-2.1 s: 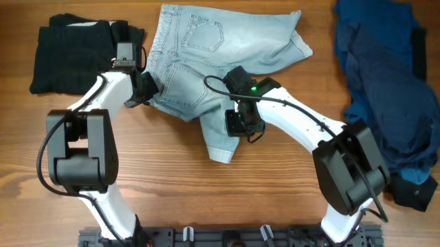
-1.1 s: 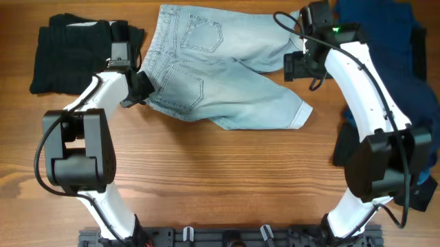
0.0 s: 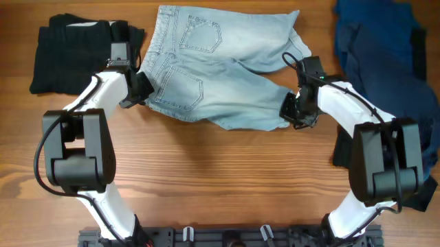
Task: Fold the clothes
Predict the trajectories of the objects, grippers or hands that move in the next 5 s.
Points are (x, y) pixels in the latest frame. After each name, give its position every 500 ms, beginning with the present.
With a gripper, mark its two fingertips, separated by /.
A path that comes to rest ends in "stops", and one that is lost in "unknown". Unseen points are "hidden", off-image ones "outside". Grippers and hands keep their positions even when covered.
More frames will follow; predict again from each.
light blue denim shorts: (219, 69) (219, 62) (221, 69) (221, 70) (222, 68) (222, 62) (221, 63) (221, 64) (221, 66) (225, 69) (227, 80)
robot's right gripper: (288, 119)/(289, 120) (296, 75)/(310, 79) (289, 84)/(319, 94) (308, 94)/(321, 102) (306, 89)/(307, 89) (303, 36)/(315, 40) (296, 83)/(322, 98) (281, 98)/(293, 105) (291, 120)/(292, 120) (303, 122)/(311, 127) (297, 105)/(326, 118)

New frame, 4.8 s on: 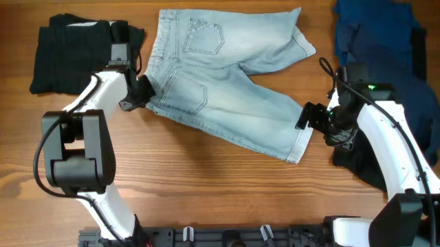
robot's left gripper: (141, 99)/(141, 99) (121, 96)/(139, 88) (125, 87)/(149, 76) (129, 88)/(155, 78) (129, 88)/(155, 78) (129, 88)/(155, 78) (129, 88)/(155, 78) (128, 93)/(157, 81) (131, 113)/(161, 99) (130, 108)/(162, 99) (126, 107)/(158, 103)
robot's right gripper: (298, 127)/(328, 142) (299, 67)/(324, 76) (289, 53)/(311, 62) (293, 53)/(312, 65) (298, 52)/(309, 60) (303, 55)/(303, 55) (320, 63)/(325, 66) (321, 56)/(350, 73) (281, 93)/(315, 102) (244, 126)/(279, 128) (249, 154)/(282, 160)

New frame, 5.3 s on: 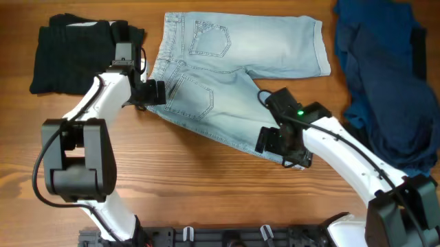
light blue denim shorts: (236, 82) (236, 82) (233, 81) (227, 82) (223, 85) (228, 89) (227, 87) (225, 82) (223, 77) (220, 73) (215, 72)
robot's left gripper: (128, 99)/(159, 97) (131, 99)/(160, 98) (148, 97)/(150, 97) (144, 105)/(145, 105) (140, 102)/(141, 102) (159, 107)/(160, 107) (148, 107)/(149, 107) (142, 101)/(144, 100) (139, 81)/(140, 81) stops
robot's right gripper: (262, 150)/(294, 160) (268, 156)/(298, 169) (286, 153)/(291, 156) (292, 142)/(292, 143) (301, 136)/(302, 136) (308, 139)/(308, 140) (312, 120)/(312, 120) (310, 103)/(311, 103) (304, 84)/(305, 84) (297, 65)/(298, 65) (283, 50)/(284, 50)

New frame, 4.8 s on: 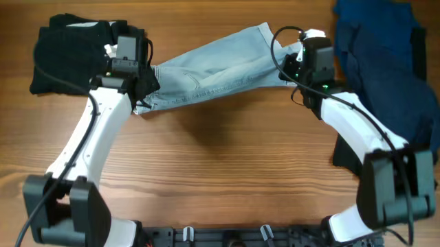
light blue denim shorts: (217, 72) (212, 71) (211, 71) (211, 71) (211, 71) (211, 71) (210, 71) stops
robot's left gripper: (137, 83)/(138, 82) (140, 81)/(145, 79) (123, 86)/(150, 71) (139, 82)/(171, 78) (151, 85)/(180, 92) (176, 88)/(180, 89) (175, 79)/(175, 79) (174, 46)/(174, 46) (133, 48)/(163, 54) (146, 46)/(182, 54) (143, 57)/(180, 64)
robot's right gripper: (289, 57)/(289, 57) (271, 39)/(279, 39) (257, 43)/(285, 44) (263, 43)/(295, 42) (261, 57)/(292, 57) (263, 56)/(294, 56) (264, 56)/(295, 56) (264, 57)/(295, 58) (264, 57)/(295, 58) (260, 45)/(289, 44) (252, 46)/(274, 55)

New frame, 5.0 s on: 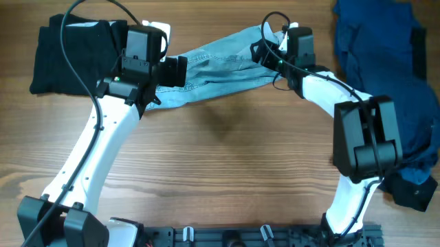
robot's left gripper: (143, 57)/(180, 64) (143, 58)/(180, 65) (143, 59)/(179, 65) (141, 69)/(177, 72) (132, 92)/(172, 84) (136, 111)/(176, 100) (121, 120)/(161, 104) (133, 103)/(168, 87) (124, 98)/(153, 84) (128, 84)/(149, 77) (133, 81)/(145, 77)
robot's right gripper: (252, 46)/(274, 55) (253, 48)/(257, 50) outside/(268, 4) (250, 39)/(276, 49) (266, 64)/(298, 73) (283, 88)/(321, 96) (281, 60)/(318, 69) (262, 50)/(292, 57) (270, 45)/(299, 52) (269, 54)/(291, 59) (268, 60)/(287, 65)

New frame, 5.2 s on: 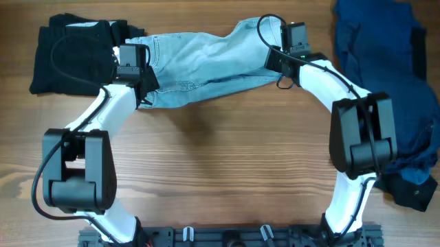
light blue denim shorts: (206, 63) (207, 64) (208, 64) (208, 66) (208, 67) (219, 68) (246, 72) (225, 75) (212, 77) (208, 77) (206, 77)
robot's left gripper: (134, 80)/(143, 77) (139, 78)/(139, 78) (136, 76)/(137, 75) (120, 85)/(152, 77) (114, 76)/(148, 67) (119, 81)/(150, 74) (131, 78)/(165, 71) (108, 65)/(145, 54) (104, 66)/(140, 54) stops
robot's right gripper: (269, 57)/(283, 61) (276, 61)/(276, 61) (291, 78)/(292, 78) (281, 50)/(302, 63) (279, 59)/(292, 68) (287, 63)/(288, 64) (326, 69)/(327, 69) (269, 55)/(270, 55) (202, 70)/(204, 69) (182, 81)/(196, 73) (185, 56)/(210, 45)

